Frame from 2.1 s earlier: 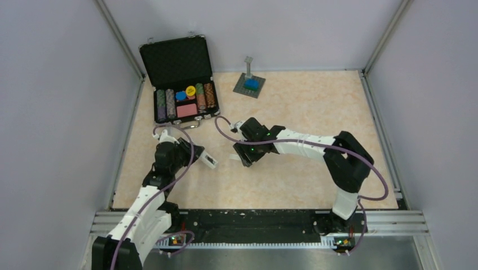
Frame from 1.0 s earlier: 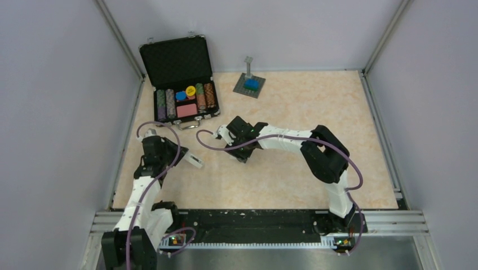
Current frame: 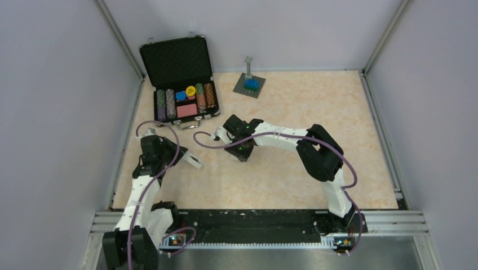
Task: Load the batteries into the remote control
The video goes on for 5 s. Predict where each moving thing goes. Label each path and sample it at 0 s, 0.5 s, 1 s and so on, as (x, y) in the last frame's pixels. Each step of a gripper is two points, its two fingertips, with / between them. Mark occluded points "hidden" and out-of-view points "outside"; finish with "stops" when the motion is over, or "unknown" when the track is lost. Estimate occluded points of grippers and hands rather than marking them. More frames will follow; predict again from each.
white remote control: (190, 157) (197, 156) (205, 158) (215, 155) (217, 149) (218, 150) (219, 151) (220, 151) (220, 152) (219, 154) (219, 157)
small white battery cover: (236, 157) (239, 161) (239, 161) (234, 156) (232, 157) (231, 158) (230, 159) (229, 158) (231, 159) (253, 186) (267, 203)
robot's left gripper: (184, 152)/(186, 149) (191, 149)/(194, 146) (202, 151)/(204, 149) (213, 149)/(215, 148) (216, 143)/(218, 141) (217, 145)/(220, 143) (218, 144)/(220, 143) (219, 145)/(221, 144) (219, 146)/(222, 144) (218, 147)/(221, 146) (217, 151)/(220, 149)
robot's right gripper: (242, 161)/(244, 157) (244, 164)/(246, 161) (246, 167)/(248, 163) (240, 160)/(243, 157) (238, 161)/(240, 158) (236, 161)/(239, 158) (236, 164)/(238, 161) (234, 163)/(237, 159) (233, 162)/(236, 159) (233, 162)/(236, 159) (256, 180)/(265, 174)

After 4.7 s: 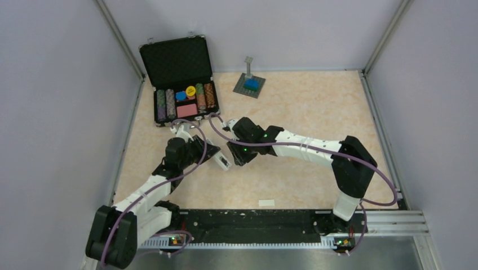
robot's right gripper: (236, 163)/(240, 159) (262, 193)/(271, 183) (263, 197)/(267, 184) (270, 205)/(270, 192) (269, 207)/(269, 195) (270, 203)/(269, 196) (268, 198)/(268, 194) (260, 190)/(261, 188) (255, 187)/(261, 176) (261, 190)/(268, 179) (260, 190)/(265, 183)

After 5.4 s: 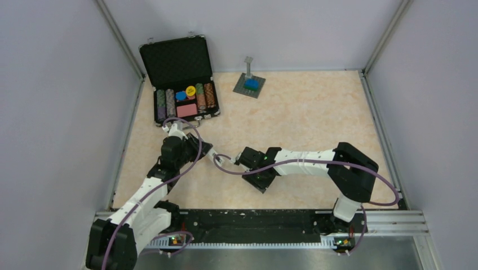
white remote control: (212, 154) (212, 154) (216, 154) (225, 155) (232, 160) stops
robot's left gripper: (208, 147)/(211, 145) (208, 147)/(211, 145) (215, 147)/(218, 146) (225, 149)/(228, 148) (231, 152)/(234, 152) stops
robot's right gripper: (261, 189)/(267, 182) (263, 187)/(266, 183) (257, 179)/(261, 175) (248, 176)/(251, 173) (242, 173)/(246, 170) stops

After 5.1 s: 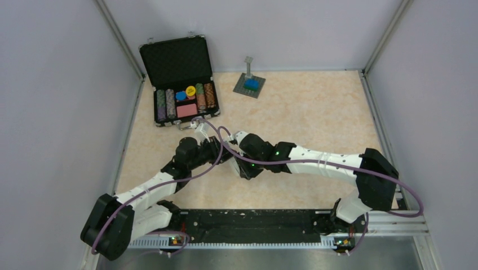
white remote control: (233, 160) (233, 160) (232, 160) (230, 158) (232, 160) (210, 159) (194, 162) stops
robot's left gripper: (234, 152)/(236, 152) (234, 152)/(237, 152) (234, 152)/(237, 152) (234, 151)/(237, 150) (230, 152)/(234, 151) (204, 150)/(208, 148) (185, 155)/(189, 152) stops
robot's right gripper: (242, 174)/(245, 172) (242, 174)/(245, 171) (241, 174)/(245, 171) (237, 172)/(245, 166) (239, 170)/(248, 164) (244, 179)/(251, 171) (237, 182)/(243, 174) stops

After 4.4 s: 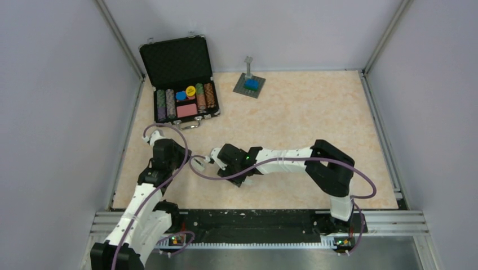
white remote control: (195, 162) (196, 162) (199, 160) (205, 159) (215, 165) (221, 171) stops
small white battery cover: (245, 181) (245, 181) (245, 187) (244, 199) (242, 204) (242, 204) hidden hidden hidden hidden (267, 153)
robot's left gripper: (186, 154)/(189, 151) (188, 155)/(191, 152) (191, 153)/(194, 151) (202, 152)/(205, 150) (215, 165)/(218, 162) (207, 168)/(217, 159) (193, 175)/(204, 163) (189, 175)/(200, 162) (189, 175)/(199, 162) (193, 177)/(203, 165) (201, 175)/(210, 163)
robot's right gripper: (234, 183)/(238, 175) (236, 181)/(239, 175) (237, 179)/(239, 175) (242, 166)/(245, 163) (250, 175)/(255, 171) (243, 192)/(251, 185) (244, 208)/(251, 197) (243, 208)/(249, 198) (244, 206)/(247, 202) (247, 202)/(249, 198) (251, 189)/(254, 186)

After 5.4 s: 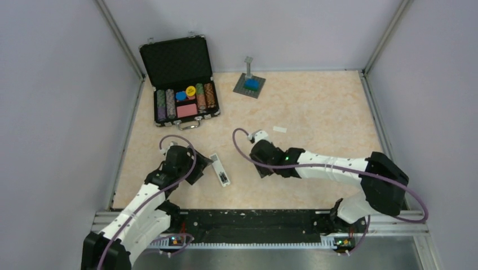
small white battery cover: (279, 129) (279, 129) (280, 129) (281, 130) hidden hidden hidden hidden hidden (257, 139) (255, 139)
robot's left gripper: (202, 173)/(212, 161) (212, 157)/(222, 147) (221, 154)/(232, 145) (223, 154)/(233, 146) (223, 151)/(233, 144) (223, 147)/(233, 139) (222, 147)/(233, 139) (223, 145)/(234, 138) (229, 139)/(238, 132) (245, 138)/(254, 132) (251, 140)/(255, 137)
robot's right gripper: (260, 168)/(270, 163) (276, 121)/(281, 121) (283, 119)/(284, 119) (289, 140)/(290, 140) (280, 136)/(291, 135) (276, 136)/(286, 134) (279, 136)/(285, 135) (280, 136)/(284, 135) (276, 139)/(280, 138) (264, 146)/(268, 146) (256, 145)/(259, 144)

